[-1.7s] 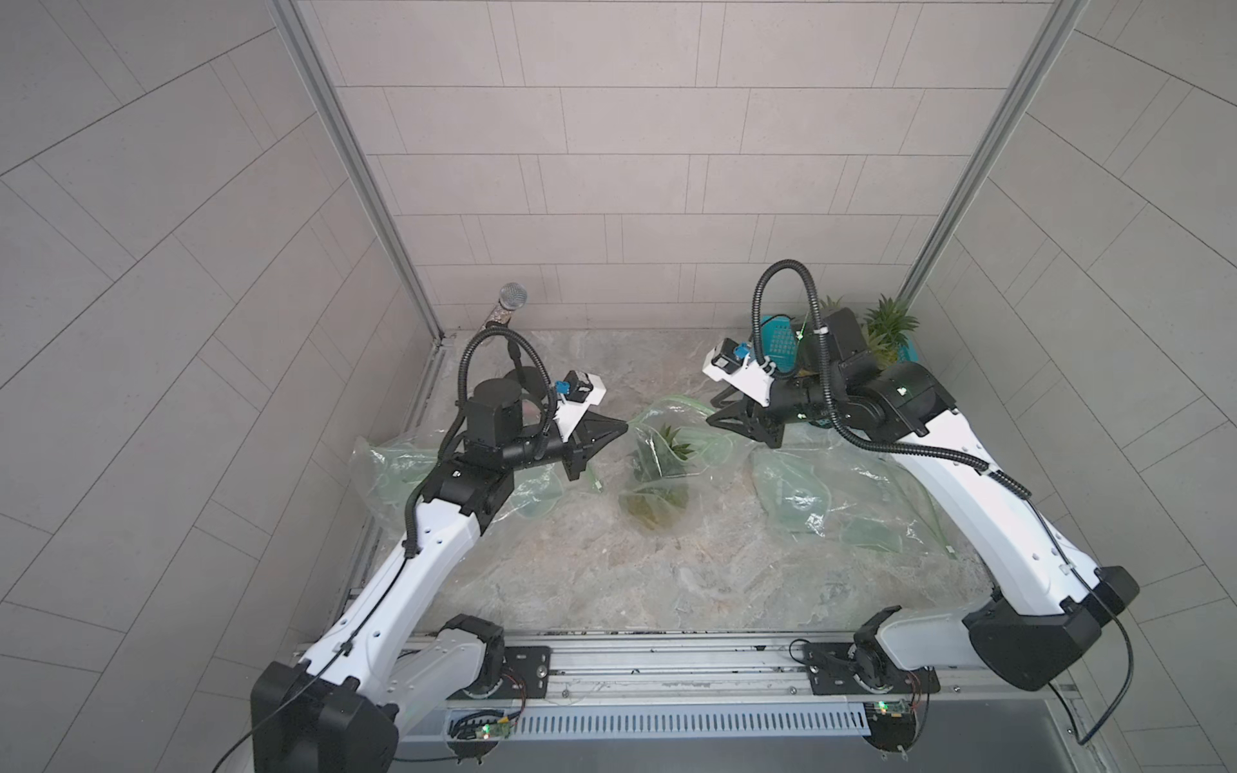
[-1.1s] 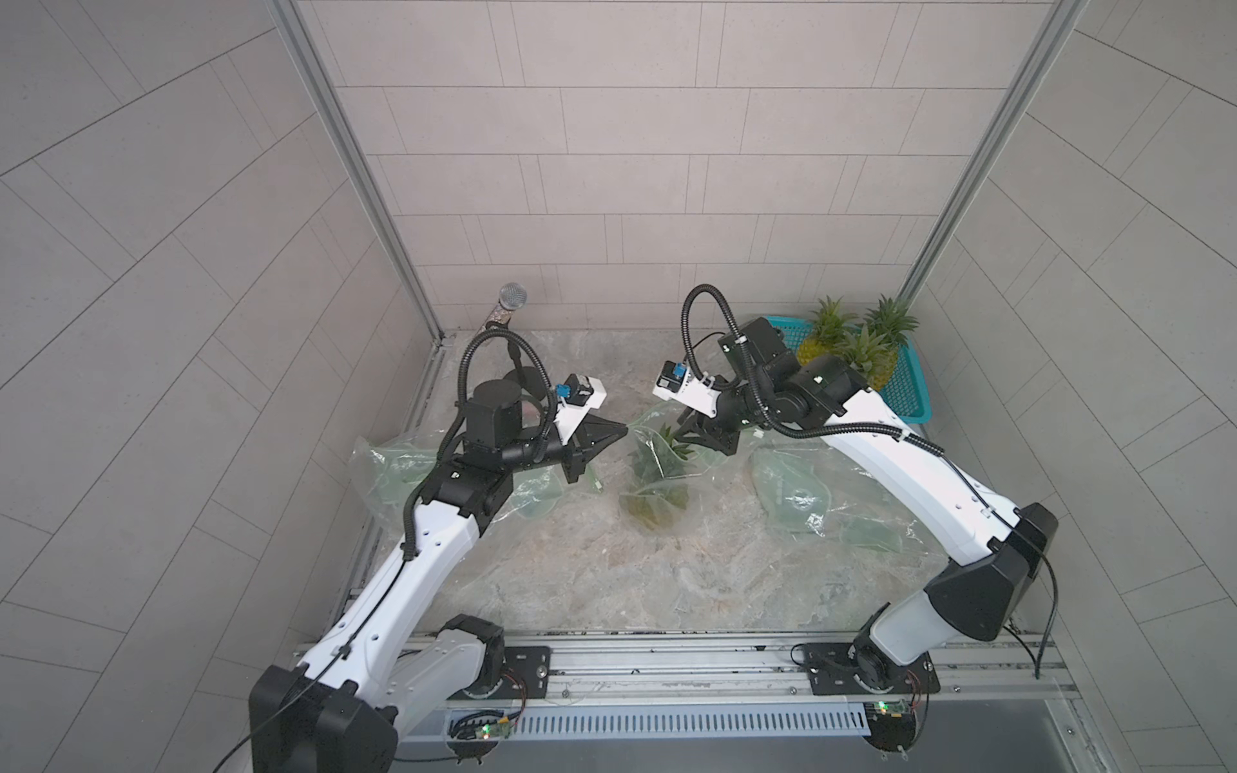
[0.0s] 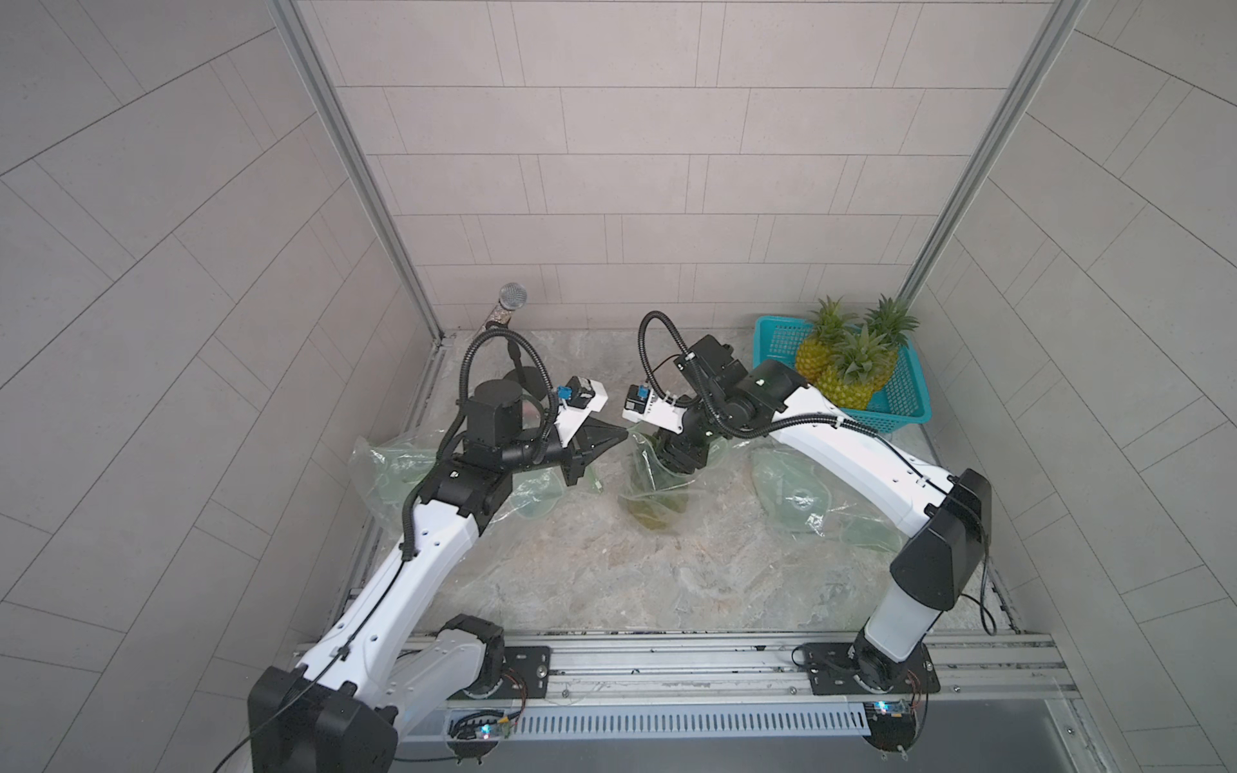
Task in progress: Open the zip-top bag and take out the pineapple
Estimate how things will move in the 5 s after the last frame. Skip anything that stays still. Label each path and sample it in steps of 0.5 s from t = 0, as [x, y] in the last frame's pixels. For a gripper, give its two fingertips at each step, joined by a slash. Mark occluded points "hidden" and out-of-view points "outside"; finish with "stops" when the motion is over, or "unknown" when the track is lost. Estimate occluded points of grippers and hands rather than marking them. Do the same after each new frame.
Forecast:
pineapple: [659, 483] [659, 482] [663, 468] [670, 444] [677, 419] [671, 419] [669, 415] [672, 415] [679, 415] [683, 414] [690, 416]
clear zip-top bag: [659, 479] [659, 478] [662, 463] [667, 436] [673, 410] [669, 408] [665, 406] [647, 413] [630, 420] stops
left gripper: [628, 431]/[628, 435] [623, 422]/[629, 435] [610, 415]/[620, 429] [591, 409]/[602, 418] [572, 404]/[584, 408] [589, 404]/[601, 408] [603, 408]/[609, 412] [586, 424]/[592, 428] [566, 441]/[571, 445] [560, 447]/[566, 451] [557, 450]/[563, 453]
right gripper: [655, 448]/[669, 466] [660, 450]/[670, 460] [675, 439]/[681, 447] [698, 418]/[701, 425] [721, 396]/[721, 404] [717, 394]/[717, 402] [713, 390]/[713, 398] [705, 387]/[705, 395] [712, 392]/[712, 398] [718, 393]/[718, 399] [724, 396]/[724, 402]

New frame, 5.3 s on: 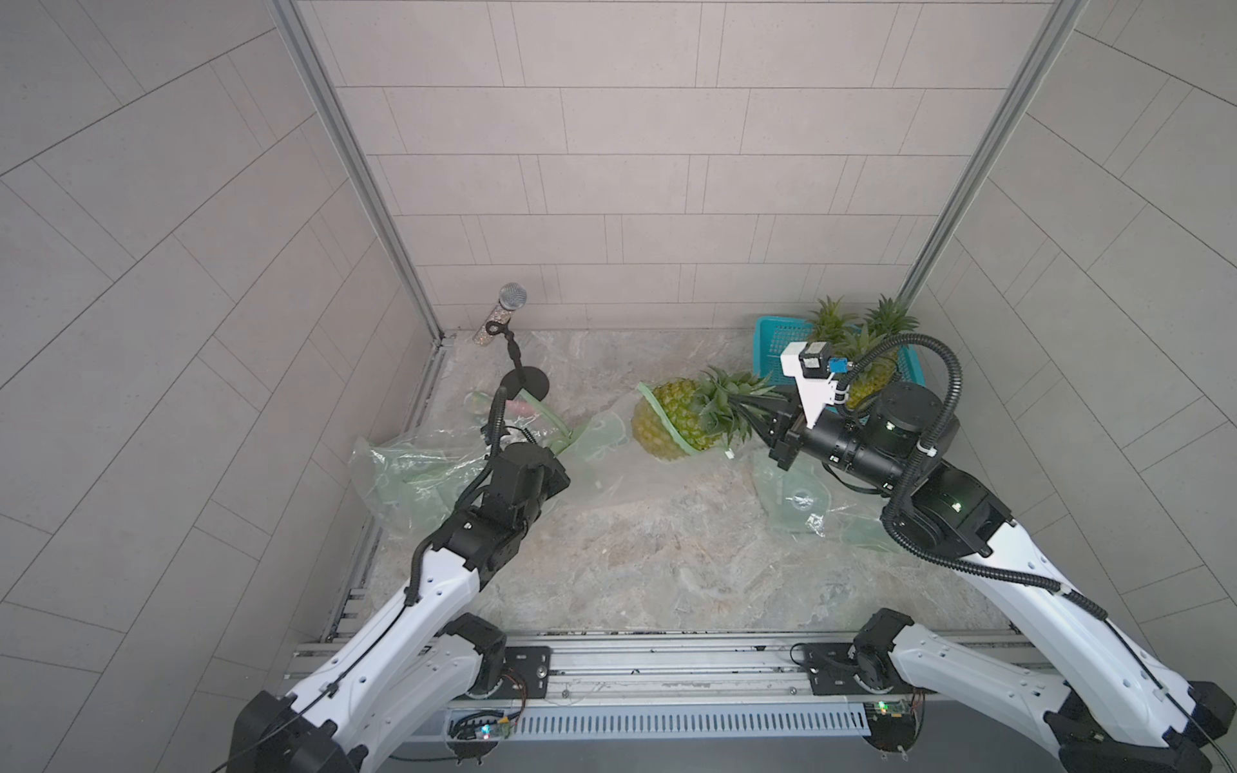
pineapple: [694, 414] [700, 414] [706, 414] [712, 418] [722, 418] [746, 406] [773, 390] [795, 377] [805, 365] [798, 356] [794, 356]
clear zip-top bag: [624, 425] [622, 427] [621, 427] [622, 427] [620, 422] [630, 447] [645, 463] [656, 457] [664, 454] stops
left gripper: [555, 452]/[560, 456] [551, 456]/[557, 460] [551, 455]/[557, 459] [557, 441]/[563, 445] [559, 431]/[564, 435] [560, 427]/[566, 431] [567, 413]/[574, 423] [577, 391]/[586, 408] [586, 388]/[592, 412] [593, 415]/[588, 443] [588, 414]/[582, 443]
right gripper: [729, 396]/[729, 402] [736, 398]/[736, 404] [746, 400]/[746, 406] [748, 405]/[748, 411] [763, 408]/[763, 414] [786, 399]/[785, 405] [807, 380]/[805, 387] [826, 360]/[824, 369] [833, 342]/[831, 352] [821, 329]/[820, 338] [810, 325]/[808, 334]

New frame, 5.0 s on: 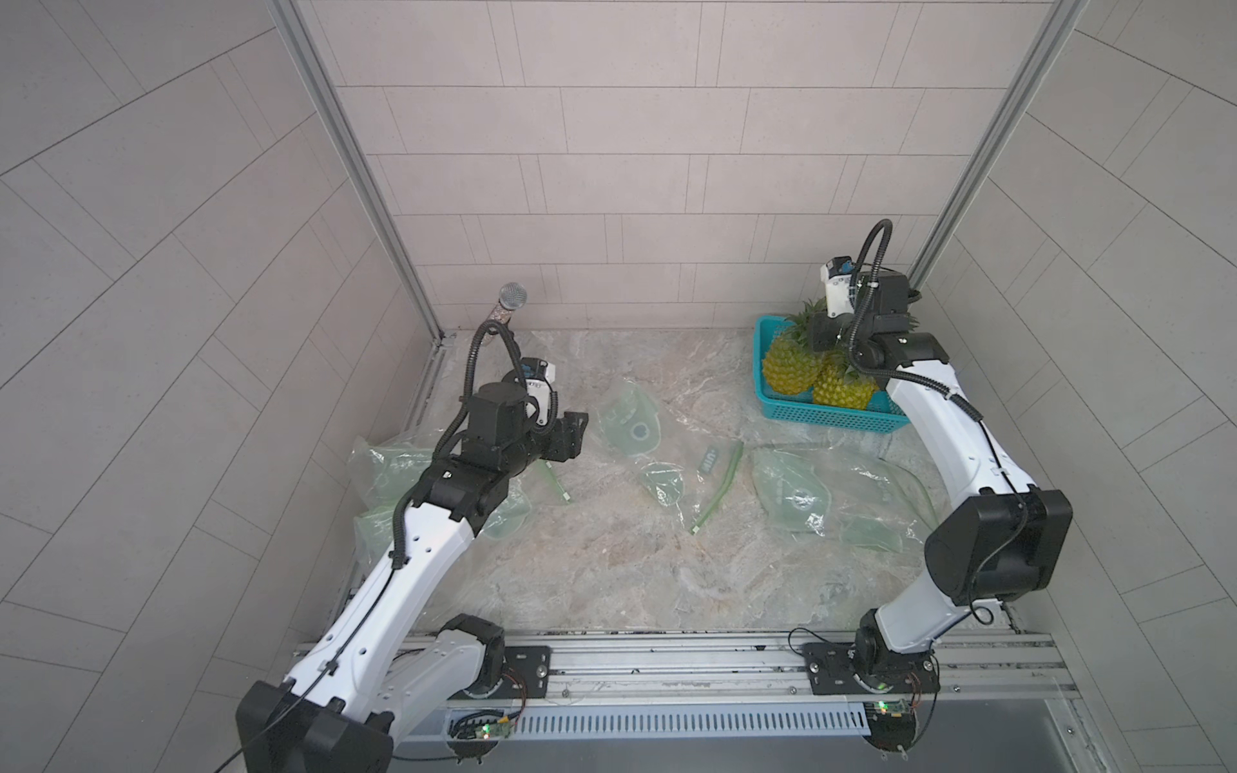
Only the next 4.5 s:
left gripper: [588, 414]/[582, 443] [586, 415]/[580, 443] [583, 414]/[577, 443] [582, 414]/[576, 443] [582, 414]/[576, 443] [582, 414]/[576, 443] [537, 418]/[558, 431] [492, 422]/[541, 420] [472, 432]/[536, 426] [472, 438]/[537, 432]
right gripper: [810, 325]/[808, 334] [802, 325]/[800, 334] [794, 337]/[795, 350] [792, 334]/[796, 356] [798, 325]/[802, 350] [827, 338]/[831, 365] [830, 372]/[847, 389] [832, 406]/[863, 414] [828, 424]/[866, 428] [822, 429]/[860, 433]

